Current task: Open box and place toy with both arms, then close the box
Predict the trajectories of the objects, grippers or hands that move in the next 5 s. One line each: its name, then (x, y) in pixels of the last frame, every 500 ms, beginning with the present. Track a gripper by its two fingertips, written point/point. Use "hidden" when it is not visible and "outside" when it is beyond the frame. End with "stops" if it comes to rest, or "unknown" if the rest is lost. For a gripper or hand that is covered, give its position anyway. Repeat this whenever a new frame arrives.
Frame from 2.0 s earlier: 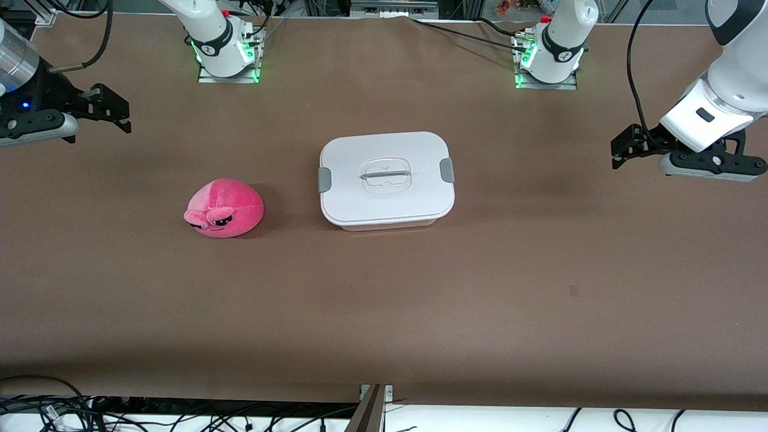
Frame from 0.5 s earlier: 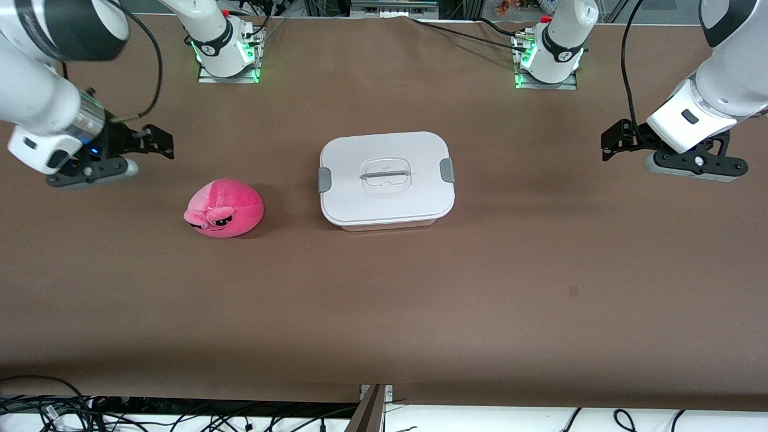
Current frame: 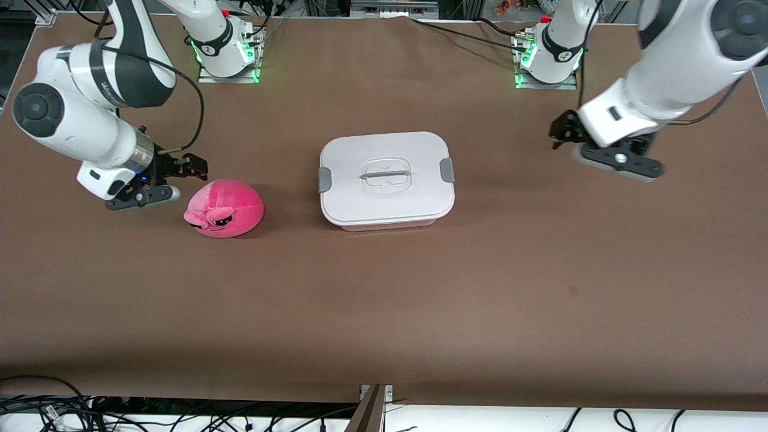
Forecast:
pink plush toy: (224, 209) (224, 209) (226, 209) (219, 210) (212, 212) (214, 208) (247, 197) (291, 179) (337, 162) (352, 169) (361, 180)
white box lid with grey clips: (386, 178) (386, 178) (386, 178) (386, 176) (385, 175) (409, 167) (484, 167) (548, 167) (572, 171) stops
robot's left gripper: (554, 145)/(598, 158) (463, 147)/(493, 176) (401, 166)/(415, 199) (388, 159)/(396, 186) (390, 172)/(390, 175) (397, 146)/(398, 149) (473, 149)/(475, 152) (567, 160)/(569, 163) (582, 164)/(584, 167) stops
robot's right gripper: (166, 185)/(203, 178) (187, 201)/(221, 194) (203, 205)/(226, 200) (213, 205)/(216, 204) (201, 207)/(204, 206) (182, 202)/(185, 201) (218, 189)/(220, 187) (288, 161)/(289, 158) (340, 150)/(340, 148) (357, 168)/(357, 165) (368, 181)/(368, 178)

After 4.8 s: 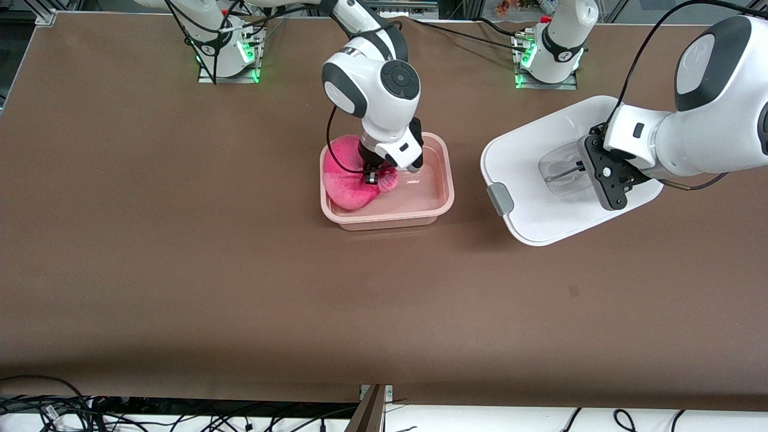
pink plush toy: (358, 174) (366, 191) (375, 192) (382, 194) (384, 194) hidden hidden hidden hidden hidden hidden
white box lid with grey clips: (571, 170) (570, 170) (569, 170) (539, 170) (474, 187) (438, 192) (416, 188) (394, 185) (387, 183) stops
robot's left gripper: (582, 164)/(583, 167) (581, 163)/(582, 166) (580, 164)/(582, 167) (559, 162)/(560, 165) (487, 185)/(488, 188) (399, 172)/(399, 175) (389, 169)/(390, 171) (392, 176)/(393, 178) stops
robot's right gripper: (365, 178)/(365, 175) (369, 184)/(369, 181) (380, 196)/(386, 176) (371, 192)/(386, 162) (239, 205)/(275, 174) (133, 179)/(181, 154) (87, 162)/(136, 141) (82, 151)/(130, 139) (69, 143)/(119, 133) (57, 143)/(110, 134) (58, 143)/(110, 134)

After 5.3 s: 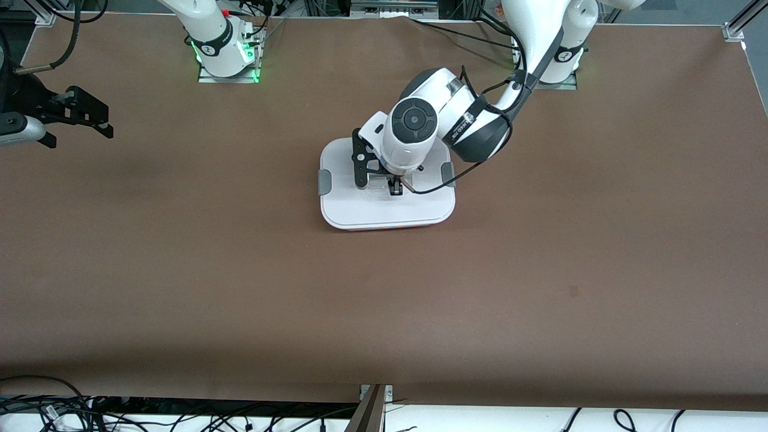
robot's left gripper: (391, 175)/(391, 178) (391, 175)/(391, 177) (391, 174)/(391, 177) (391, 174)/(391, 177) (391, 171)/(391, 174) (391, 170)/(391, 173) (391, 172)/(391, 174) (392, 167)/(393, 182) (418, 146)/(433, 182) (537, 167)/(574, 197) (609, 151)/(656, 174)

